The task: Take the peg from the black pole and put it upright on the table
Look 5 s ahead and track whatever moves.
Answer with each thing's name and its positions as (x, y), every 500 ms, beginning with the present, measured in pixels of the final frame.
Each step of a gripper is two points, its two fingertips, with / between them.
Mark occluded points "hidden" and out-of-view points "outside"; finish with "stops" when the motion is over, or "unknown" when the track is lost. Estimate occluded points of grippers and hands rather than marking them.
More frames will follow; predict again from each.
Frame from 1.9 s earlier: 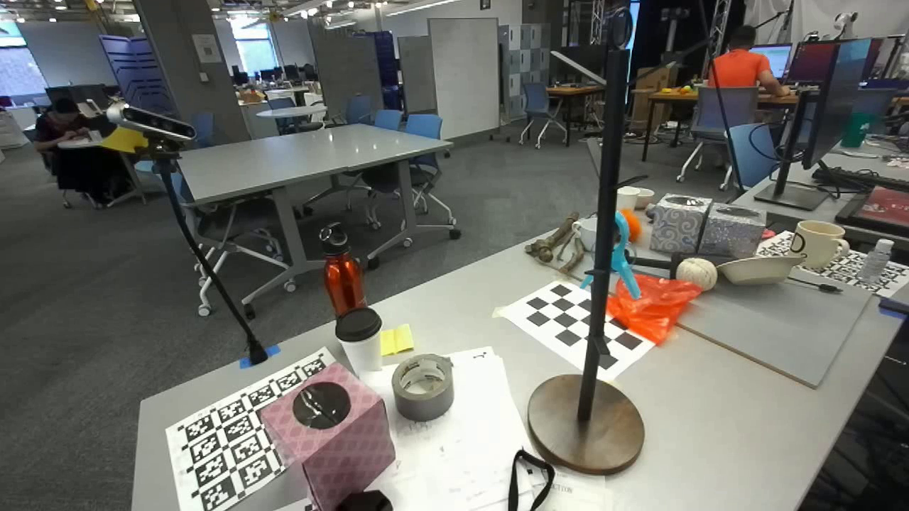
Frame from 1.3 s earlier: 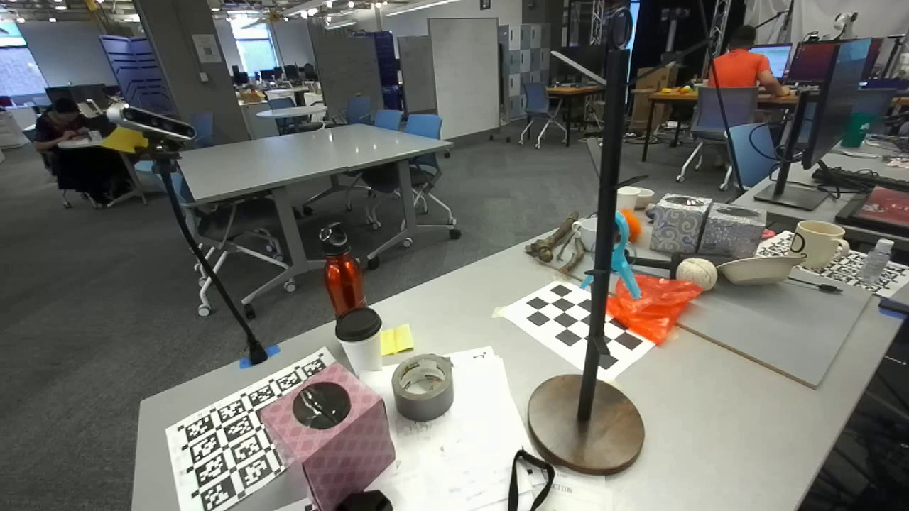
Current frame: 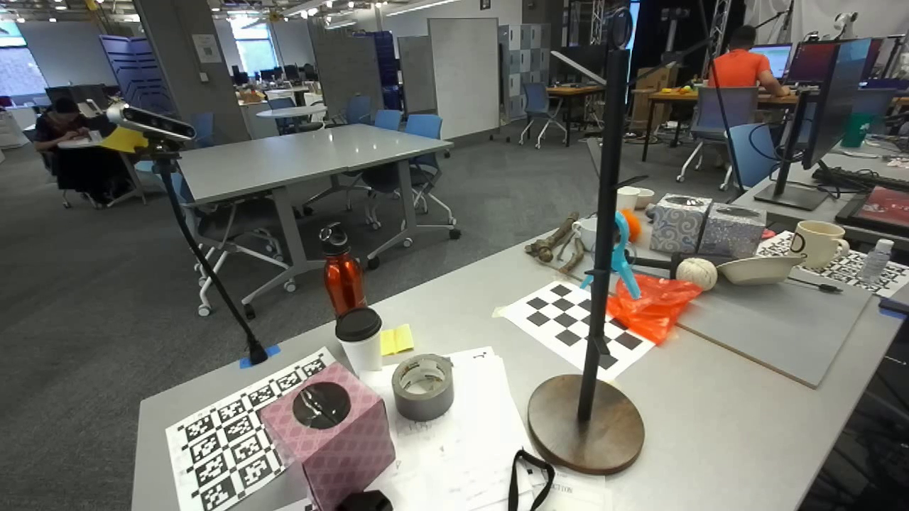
gripper: outside outside outside outside outside (906, 189)/outside (849, 208)/(864, 236) (795, 214)/(801, 245) (758, 203)/(758, 234) (759, 205)/(760, 237) (746, 223)/(746, 257)

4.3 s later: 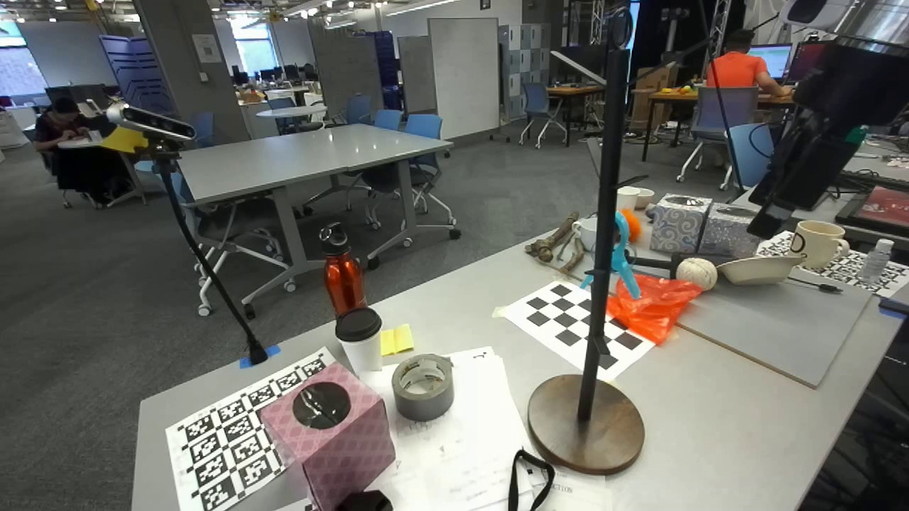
blue plastic peg: (615, 260) (615, 260) (615, 260) (615, 260) (615, 260) (615, 260) (615, 260) (615, 260) (614, 259) (609, 251) (604, 244)
gripper: (758, 203)/(758, 233) (753, 220)/(755, 254) (721, 212)/(717, 246) (684, 200)/(674, 232) (662, 213)/(648, 243) (661, 214)/(647, 244) (656, 220)/(641, 250) (651, 231)/(637, 261) (639, 241)/(626, 271) (628, 254)/(621, 269) (621, 254)/(617, 262)

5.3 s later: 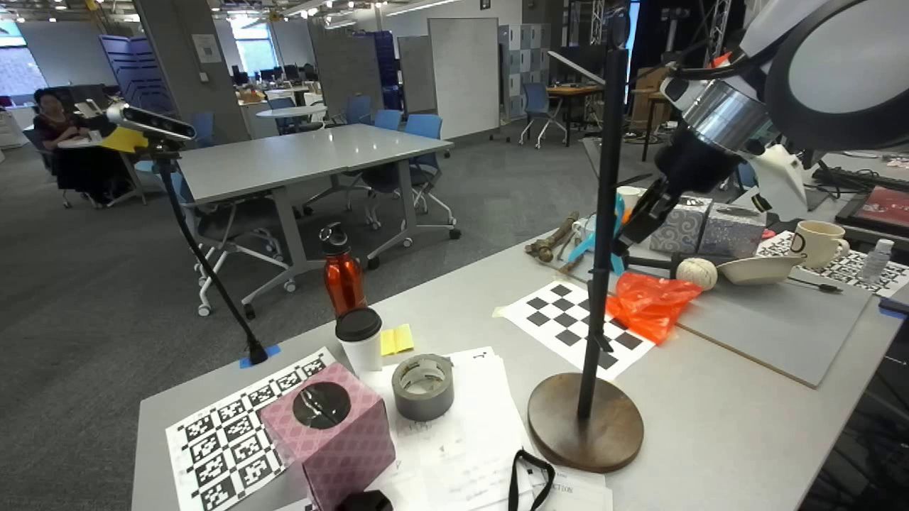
blue plastic peg: (601, 238) (609, 228) (627, 218) (637, 222) (647, 246) (657, 268) (665, 289) (672, 324) (677, 347) (685, 361) (689, 379)
gripper: (618, 243)/(614, 251) (625, 232)/(621, 240) (641, 225)/(638, 233) (649, 229)/(646, 237) (665, 255)/(661, 263) (673, 275)/(668, 283) (682, 297)/(676, 305) (689, 334)/(683, 343) (694, 357)/(688, 365) (702, 363)/(695, 371) (712, 354)/(694, 378)

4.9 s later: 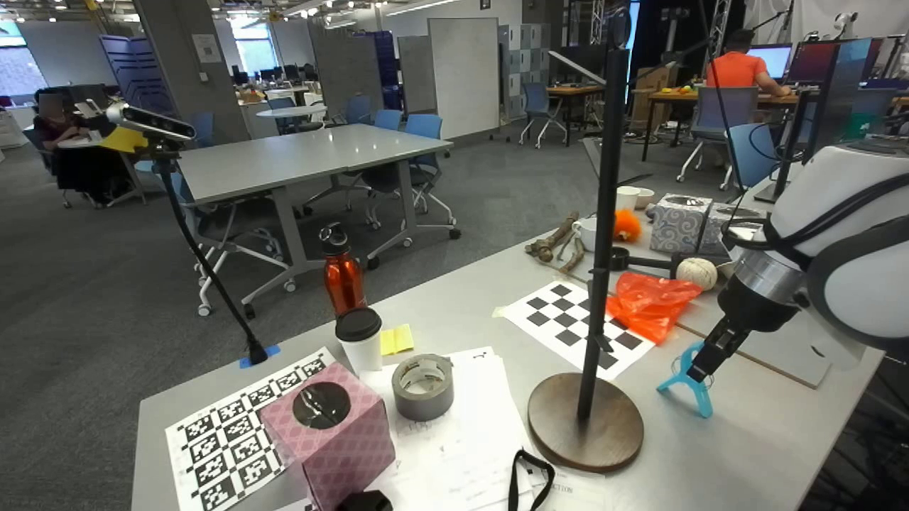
gripper: (709, 357)/(694, 377) (716, 346)/(694, 375) (708, 322)/(688, 353) (694, 291)/(674, 323) (691, 264)/(670, 297) (680, 247)/(657, 280) stops

